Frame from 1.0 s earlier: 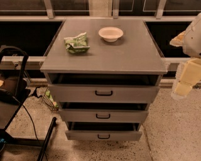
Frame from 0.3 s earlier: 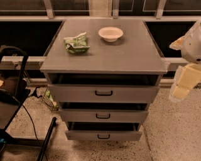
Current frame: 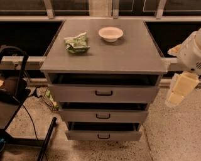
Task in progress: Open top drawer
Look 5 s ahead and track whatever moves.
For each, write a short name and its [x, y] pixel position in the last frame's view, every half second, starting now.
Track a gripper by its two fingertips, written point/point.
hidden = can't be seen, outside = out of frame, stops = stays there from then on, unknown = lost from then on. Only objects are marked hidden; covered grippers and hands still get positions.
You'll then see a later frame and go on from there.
white robot gripper with yellow fingers: [168, 52]/[169, 105] [158, 62]/[157, 112] [147, 72]/[146, 118] [142, 79]/[141, 121] [142, 80]/[140, 122] [139, 81]/[137, 120] [135, 80]/[133, 118] [132, 80]/[128, 116] [128, 80]/[125, 115] [126, 80]/[123, 114] [124, 78]/[120, 111]

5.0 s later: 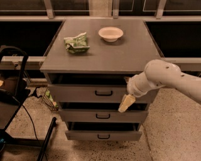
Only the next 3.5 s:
grey top drawer: [104, 89] [104, 89] [104, 89] [104, 90] [103, 91] [103, 94] [103, 98] [103, 101]
white robot gripper with yellow fingers: [124, 78]/[120, 111] [122, 78]/[119, 110] [122, 80]/[118, 111] [123, 83]/[120, 114] [124, 85]/[122, 116] [129, 90]/[129, 122] [133, 97]/[137, 128] [136, 103]/[142, 132]

